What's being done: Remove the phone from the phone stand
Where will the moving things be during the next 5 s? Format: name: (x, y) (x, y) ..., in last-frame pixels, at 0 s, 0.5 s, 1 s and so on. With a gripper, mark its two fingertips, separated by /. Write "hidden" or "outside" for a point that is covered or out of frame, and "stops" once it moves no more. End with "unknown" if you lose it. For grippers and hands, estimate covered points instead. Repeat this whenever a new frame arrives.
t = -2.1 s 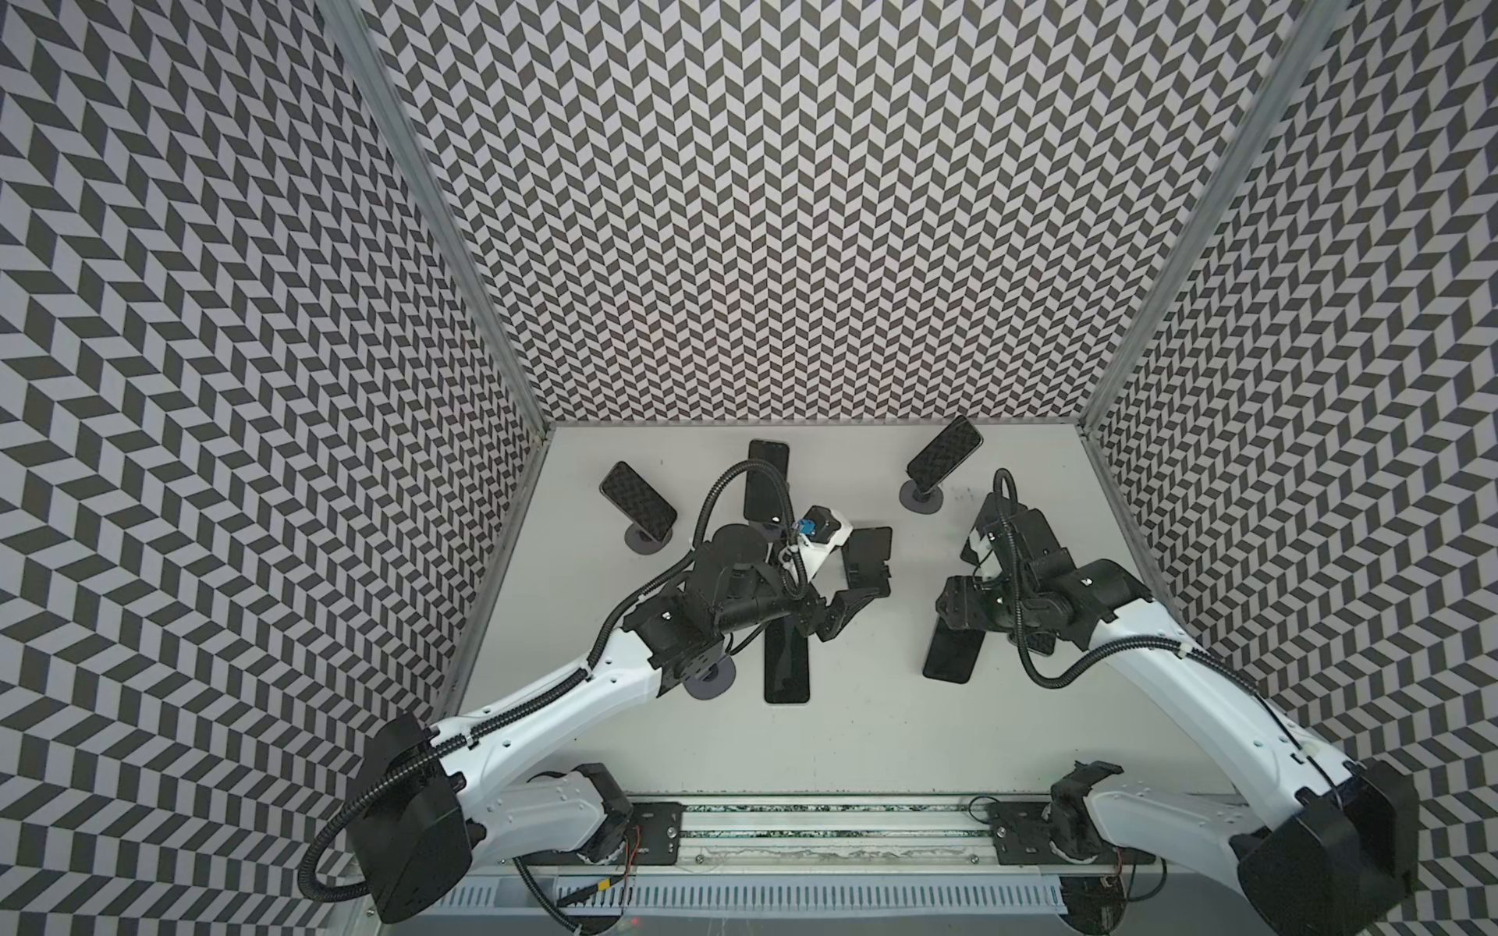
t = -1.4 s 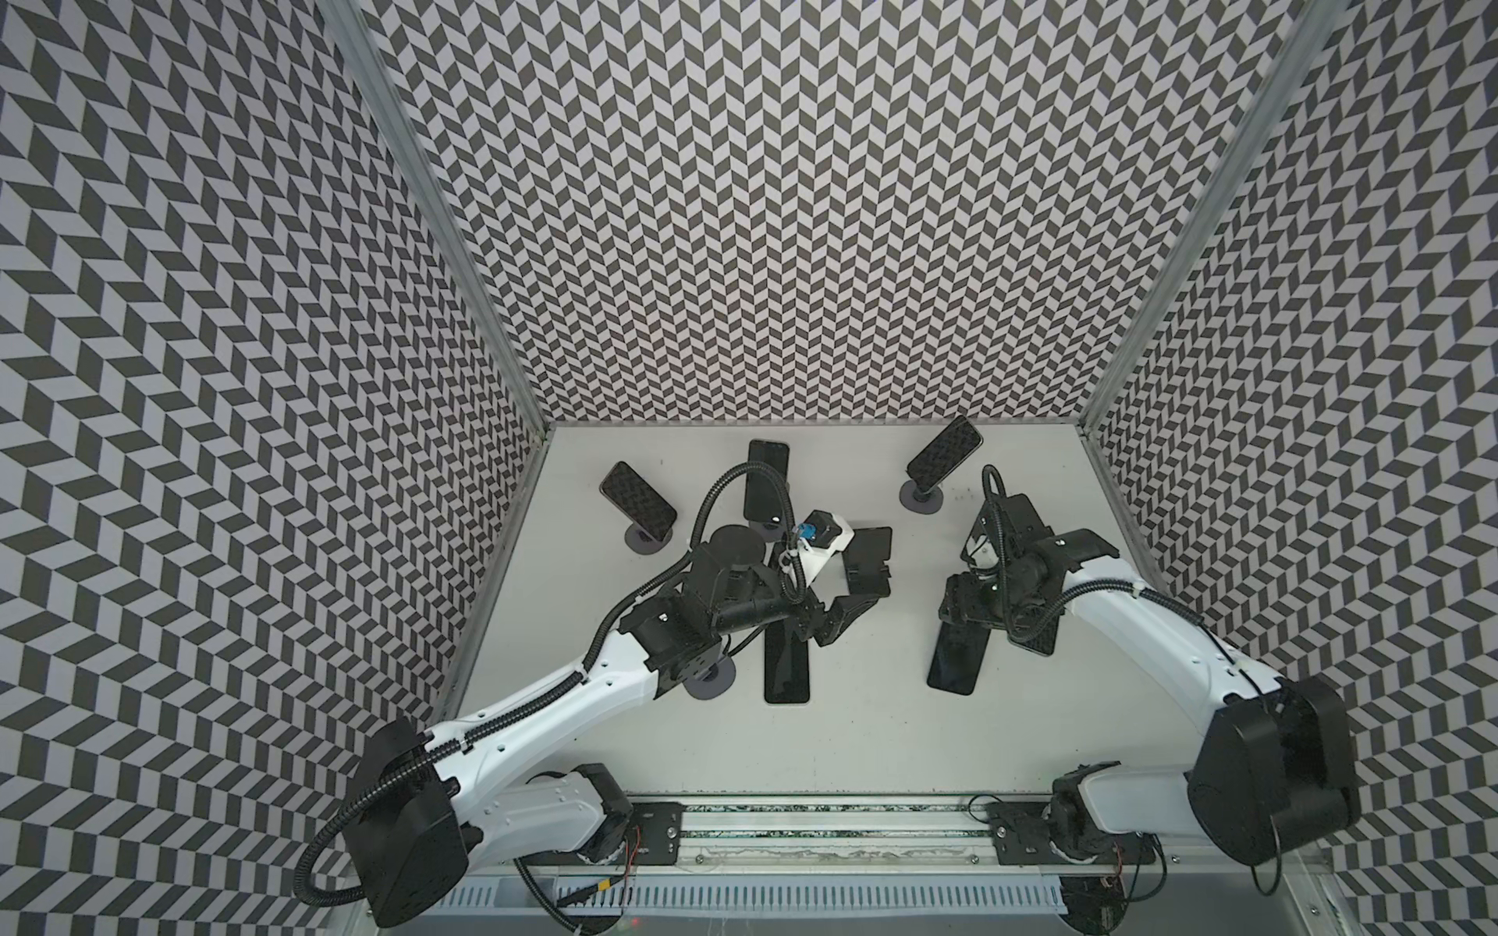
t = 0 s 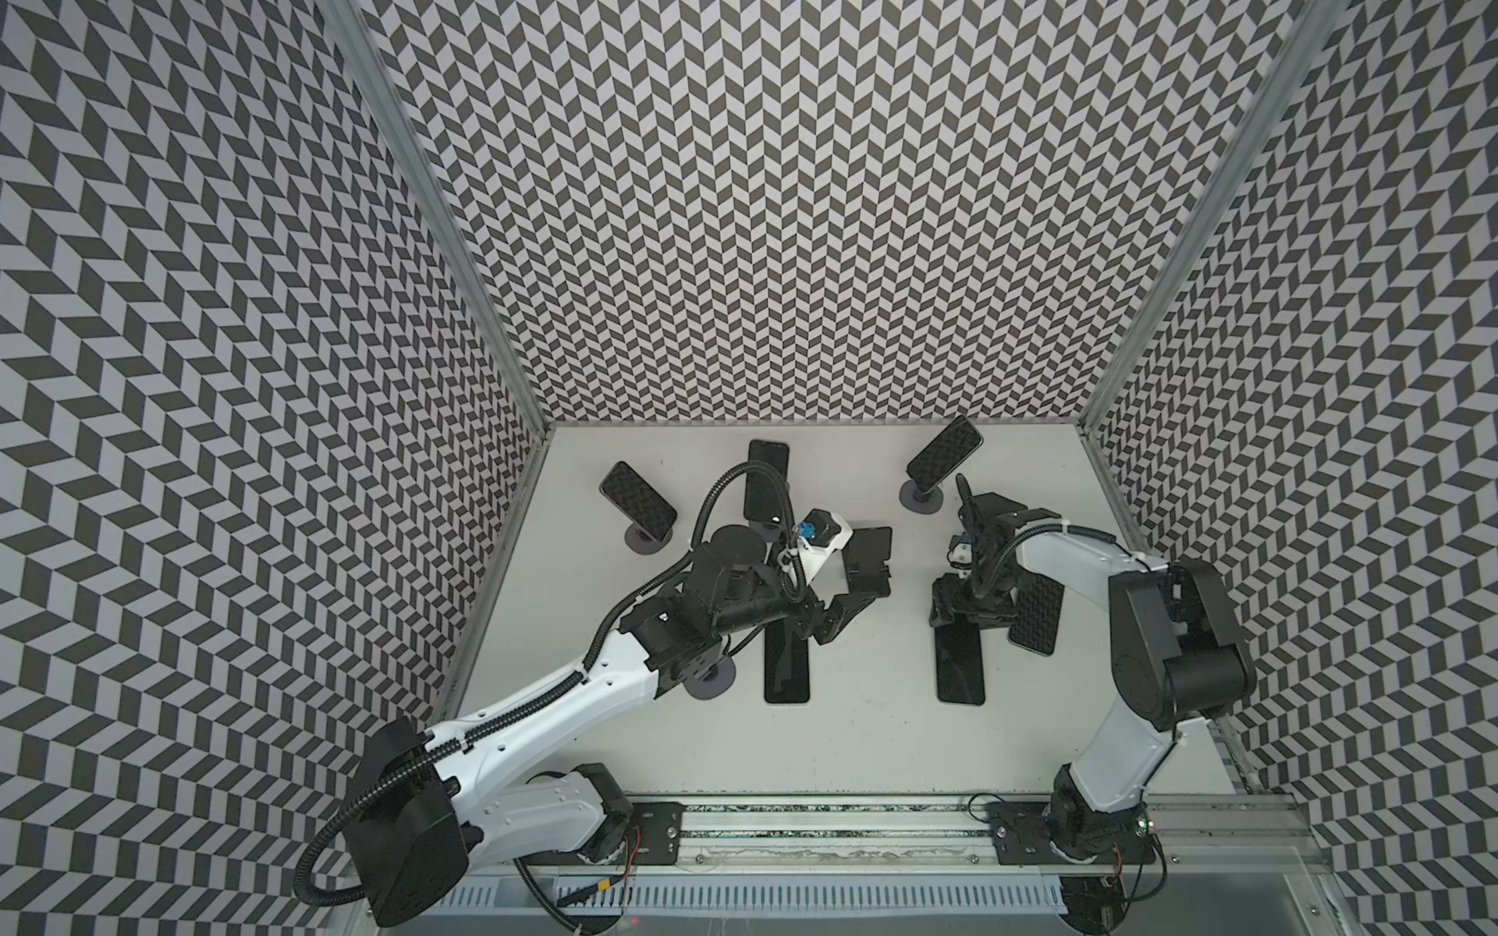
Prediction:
robot's left gripper: (841, 548)/(876, 597) (841, 545)/(876, 593) (841, 545)/(876, 593) (841, 545)/(876, 593) (841, 545)/(876, 593) (826, 522)/(866, 572) (789, 490)/(839, 532) (771, 434)/(824, 454) (756, 432)/(805, 444) stops
robot's right gripper: (934, 623)/(972, 627) (934, 622)/(972, 625) (937, 621)/(976, 624) (937, 619)/(981, 622) (936, 608)/(984, 612) (935, 572)/(981, 578) (912, 517)/(954, 522) (888, 492)/(923, 492) (885, 503)/(916, 506) (880, 507)/(912, 509) (871, 509)/(903, 510)

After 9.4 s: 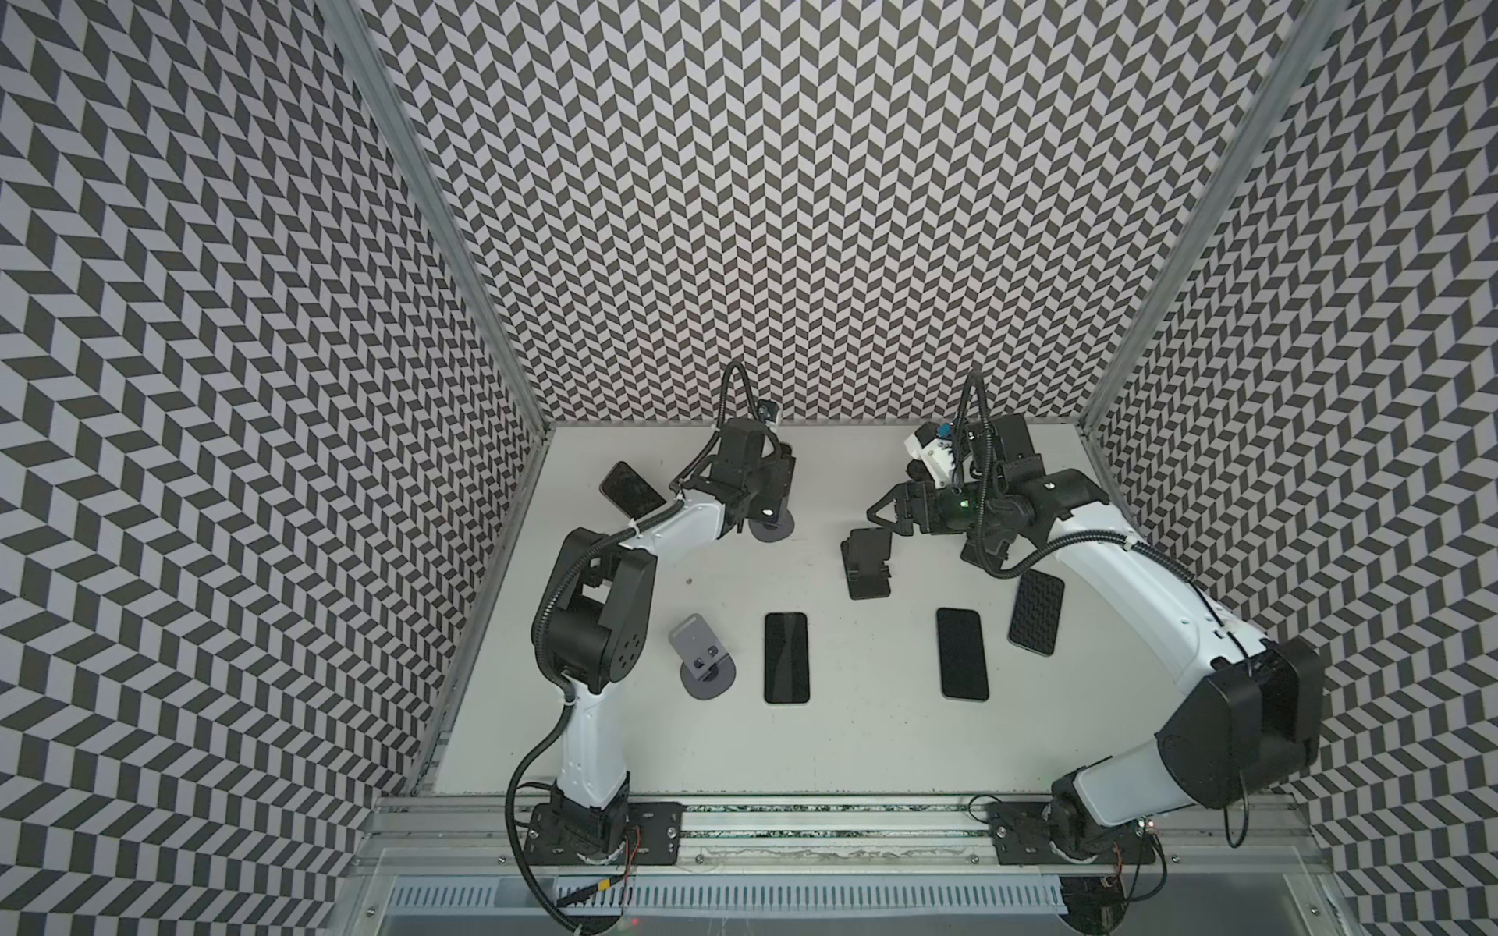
black smartphone: (768, 482) (768, 479) (768, 473) (767, 473) (771, 479) (793, 496) (814, 531) (821, 553) (829, 570) (835, 587) (840, 600)
robot's left gripper: (756, 451)/(792, 461) (757, 450)/(793, 460) (756, 438)/(793, 449) (751, 434)/(789, 444) (759, 445)/(798, 456) (780, 458)/(820, 472) (806, 491)/(846, 506) (809, 514)/(850, 530) (820, 528)/(862, 544) (826, 543)/(869, 559) (832, 556)/(874, 573)
robot's right gripper: (867, 516)/(901, 516) (868, 515)/(901, 515) (868, 515)/(901, 515) (866, 513)/(900, 513) (873, 511)/(908, 510) (880, 516)/(915, 516) (897, 531)/(934, 531) (901, 529)/(938, 530) (909, 531)/(946, 532) (913, 531)/(951, 532) (920, 539)/(958, 540)

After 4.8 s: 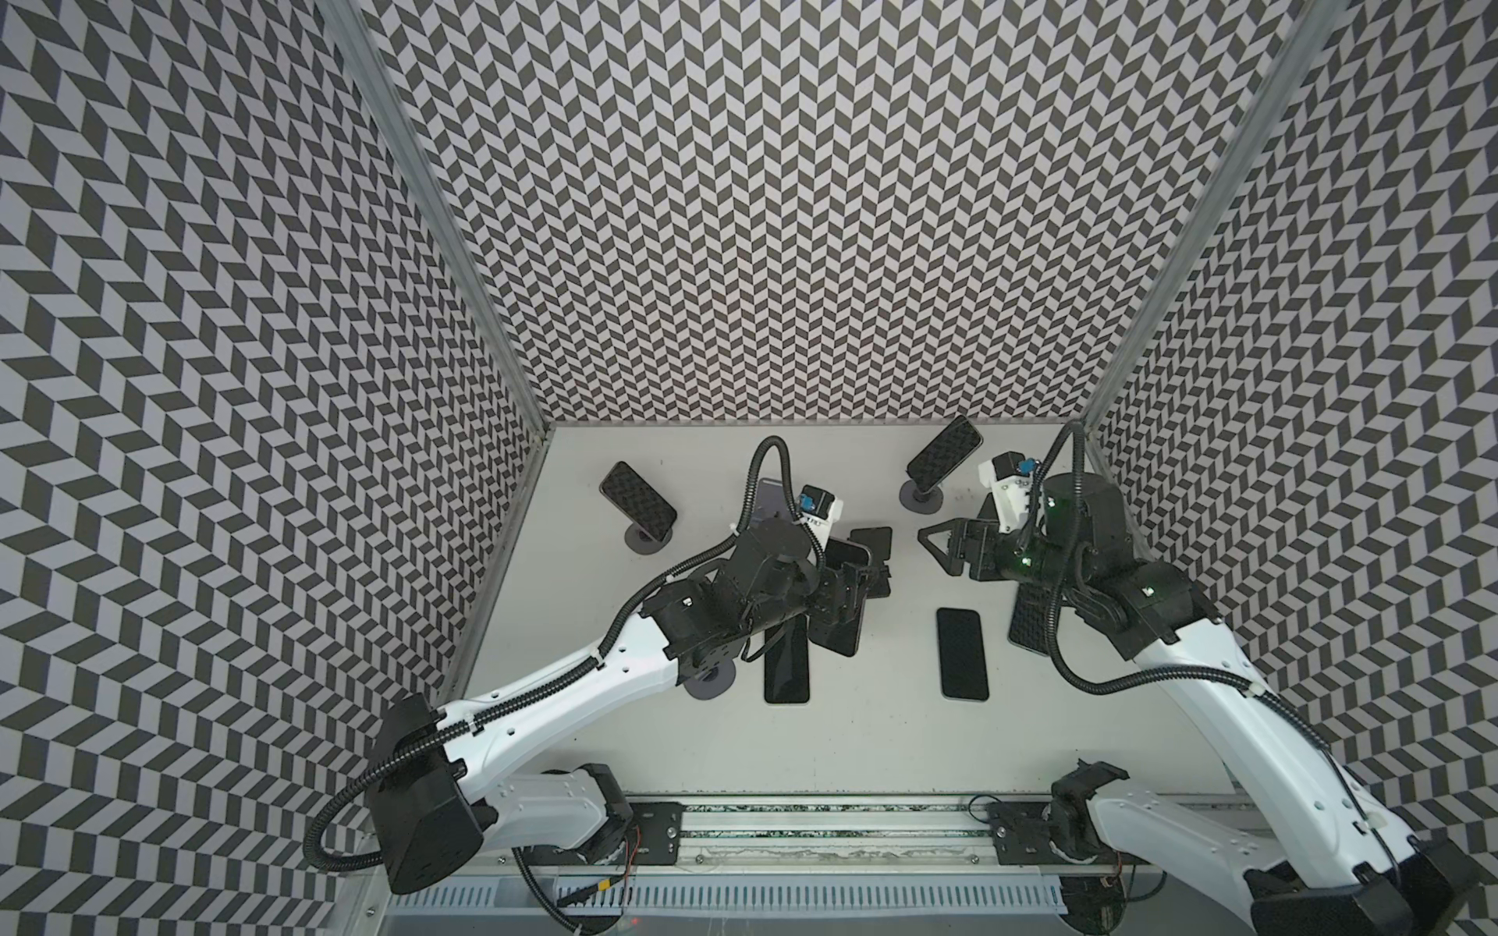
black smartphone: (838, 597) (843, 604) (852, 618) (853, 618) (854, 633) (860, 651) (870, 663) (879, 673) stops
robot's left gripper: (831, 555)/(873, 572) (834, 559)/(875, 577) (848, 575)/(887, 594) (849, 572)/(888, 593) (856, 586)/(893, 609) (861, 614)/(897, 635) (874, 617)/(910, 634) (876, 640)/(914, 656) (883, 644)/(922, 658) (872, 644)/(912, 657) (864, 651)/(905, 664)
robot's right gripper: (918, 536)/(956, 537) (921, 546)/(959, 548) (922, 550)/(961, 552) (925, 554)/(965, 560) (951, 573)/(993, 583) (951, 599)/(994, 612) stops

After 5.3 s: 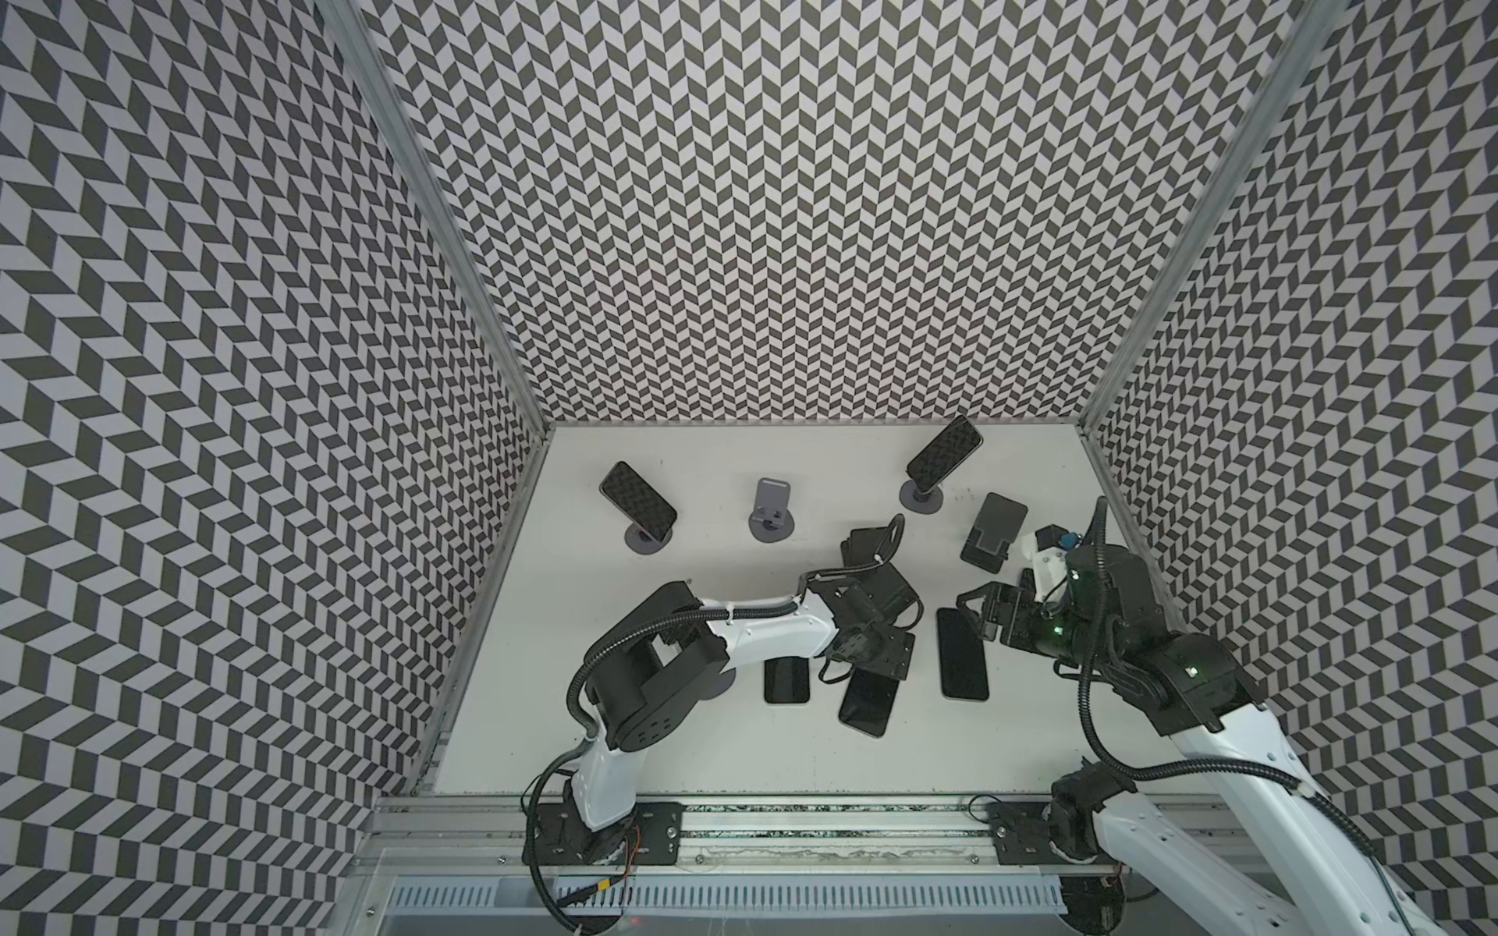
robot's left gripper: (861, 651)/(907, 664) (860, 649)/(909, 663) (861, 646)/(912, 659) (867, 629)/(919, 642) (860, 597)/(913, 611) (831, 554)/(885, 570) (766, 483)/(819, 489) (741, 441)/(796, 446) (803, 419)/(848, 452) (877, 402)/(912, 442) (921, 414)/(951, 454)
robot's right gripper: (957, 602)/(1000, 614) (958, 603)/(1001, 615) (959, 605)/(1002, 618) (961, 596)/(1003, 609) (949, 567)/(989, 583) (927, 511)/(965, 526) (902, 456)/(940, 466) (879, 431)/(915, 440) (933, 398)/(975, 419) (975, 390)/(1017, 416) (963, 410)/(997, 435)

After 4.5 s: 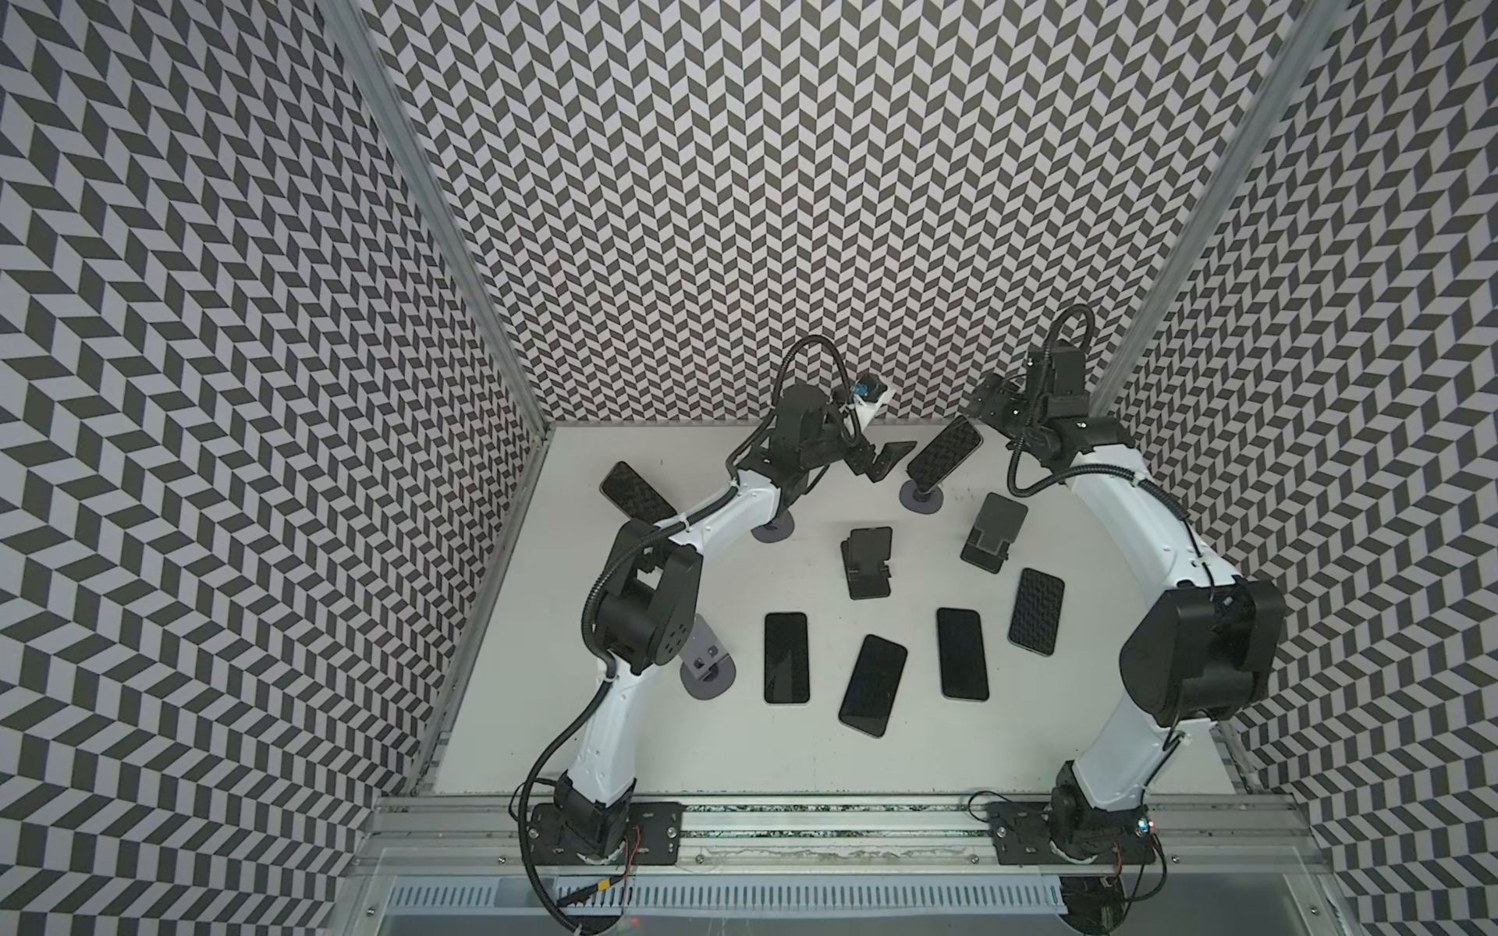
robot's left gripper: (882, 402)/(916, 443) (922, 415)/(951, 454) (929, 428)/(957, 464) (936, 435)/(965, 471) (898, 399)/(933, 431) (862, 394)/(900, 422) stops
robot's right gripper: (977, 391)/(1019, 418) (960, 411)/(994, 437) (971, 413)/(1004, 437) (973, 417)/(1006, 442) (973, 430)/(1005, 455) (947, 458)/(973, 472) (948, 469)/(969, 480) (949, 475)/(970, 485) (952, 474)/(973, 484) (957, 471)/(978, 481) (961, 459)/(989, 472)

